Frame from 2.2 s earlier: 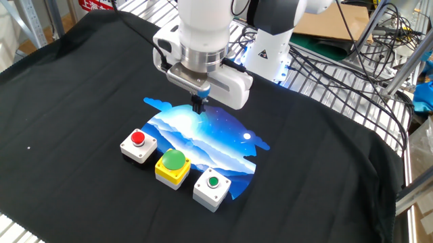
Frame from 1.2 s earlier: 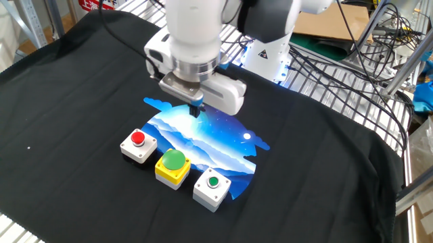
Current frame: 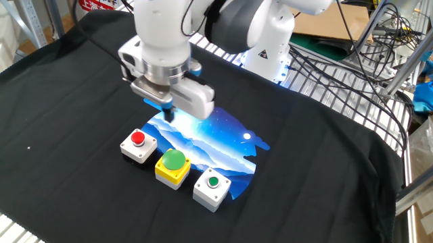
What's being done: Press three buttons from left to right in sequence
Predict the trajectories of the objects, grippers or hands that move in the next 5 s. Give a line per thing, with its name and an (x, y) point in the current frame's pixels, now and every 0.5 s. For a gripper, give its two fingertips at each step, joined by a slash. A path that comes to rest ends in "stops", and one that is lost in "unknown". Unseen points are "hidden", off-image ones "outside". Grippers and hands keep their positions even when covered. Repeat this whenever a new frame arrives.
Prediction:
gripper: (170, 120)/(170, 120) (163, 118)/(163, 118) (166, 124)/(166, 124) (169, 128)/(169, 128) (171, 132)/(171, 132) (169, 133)/(169, 133) (169, 131)/(169, 131) (169, 130)/(169, 130) (170, 131)/(170, 131) (161, 135)/(161, 135) (146, 133)/(146, 133)

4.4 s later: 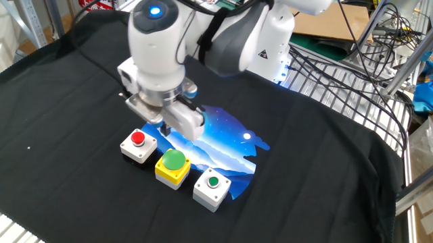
gripper: (167, 133)/(167, 133) (153, 134)/(153, 134) (136, 130)/(136, 130) (128, 134)/(128, 134) (129, 141)/(129, 141) (135, 140)/(135, 140) (139, 136)/(139, 136) stops

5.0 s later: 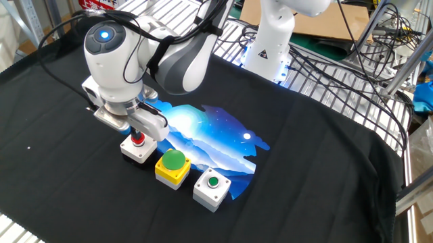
gripper: (137, 137)/(137, 137) (137, 138)/(137, 138) (137, 138)/(137, 138) (136, 139)/(136, 139) (137, 138)/(137, 138) (137, 130)/(137, 130) (142, 126)/(142, 126) (153, 131)/(153, 131) (156, 137)/(156, 137) (165, 143)/(165, 143) (170, 149)/(170, 149)

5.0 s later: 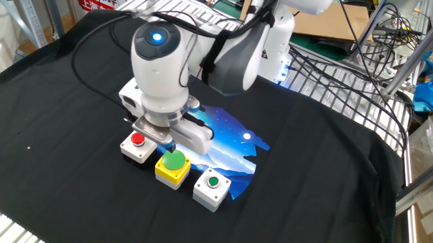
gripper: (171, 149)/(171, 149) (174, 153)/(174, 153) (174, 156)/(174, 156) (171, 159)/(171, 159) stops

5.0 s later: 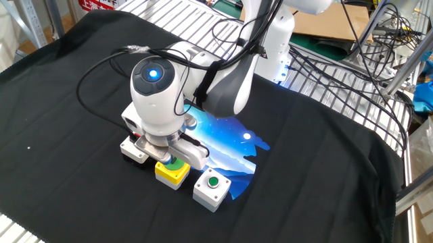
gripper: (172, 160)/(172, 160) (172, 160)/(172, 160) (172, 161)/(172, 161) (171, 162)/(171, 162) (176, 160)/(176, 160) (177, 154)/(177, 154) (183, 154)/(183, 154) (190, 160)/(190, 160) (200, 165)/(200, 165) (203, 169)/(203, 169) (203, 170)/(203, 170)

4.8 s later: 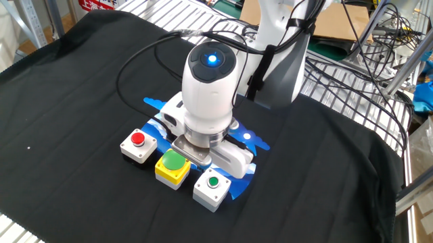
gripper: (202, 169)/(202, 169) (202, 170)/(202, 170) (203, 170)/(203, 170) (203, 170)/(203, 170) (203, 170)/(203, 170) (192, 163)/(214, 177) (195, 158)/(224, 176) (196, 158)/(225, 176) (195, 158)/(225, 176) (194, 159)/(226, 173) (209, 164)/(240, 180)

